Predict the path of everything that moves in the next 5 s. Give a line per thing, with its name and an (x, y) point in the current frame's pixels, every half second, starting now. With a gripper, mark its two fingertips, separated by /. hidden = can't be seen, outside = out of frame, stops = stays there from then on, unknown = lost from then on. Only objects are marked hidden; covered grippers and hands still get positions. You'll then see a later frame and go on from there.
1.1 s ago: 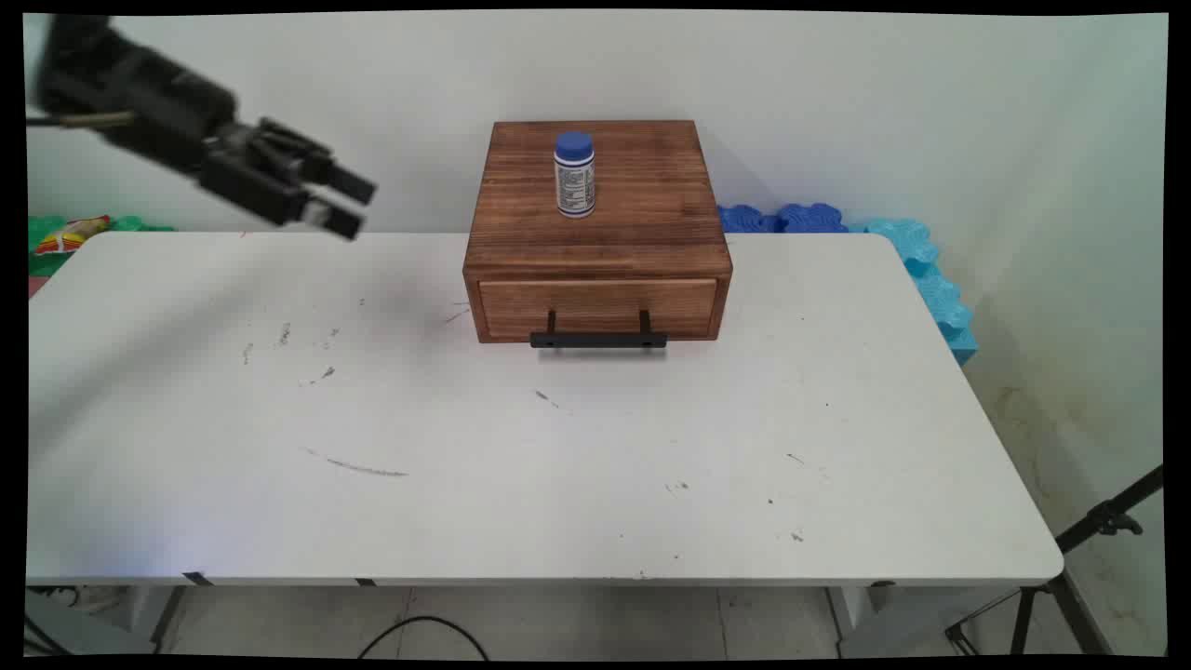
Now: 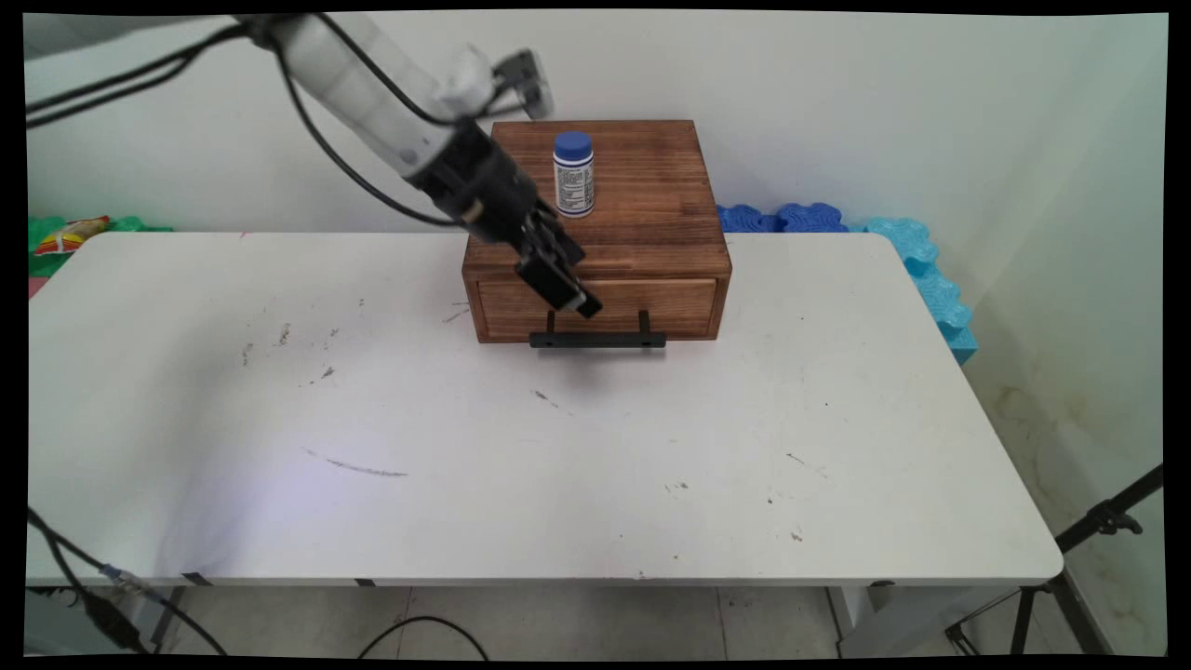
wooden drawer with black handle: (597, 294) (597, 294) (597, 294) (597, 294) (597, 297) (597, 305) (597, 316) (597, 332) (599, 350) (601, 369) (603, 389)
blue snack packet: hidden hidden hidden hidden hidden hidden hidden (607, 296) (608, 309) (610, 333) (612, 357)
dark green snack packet: hidden hidden hidden hidden hidden hidden hidden (614, 322) (615, 336) (618, 363) (620, 389)
black robot gripper: (579, 257)/(594, 309) (588, 292)/(592, 349) (592, 313)/(592, 370) (595, 330)/(595, 386) (598, 343)/(600, 401) (601, 358)/(605, 416) (604, 376)/(608, 438) (604, 404)/(607, 468) (600, 437)/(603, 505) (594, 472)/(596, 544) (584, 512)/(586, 592)

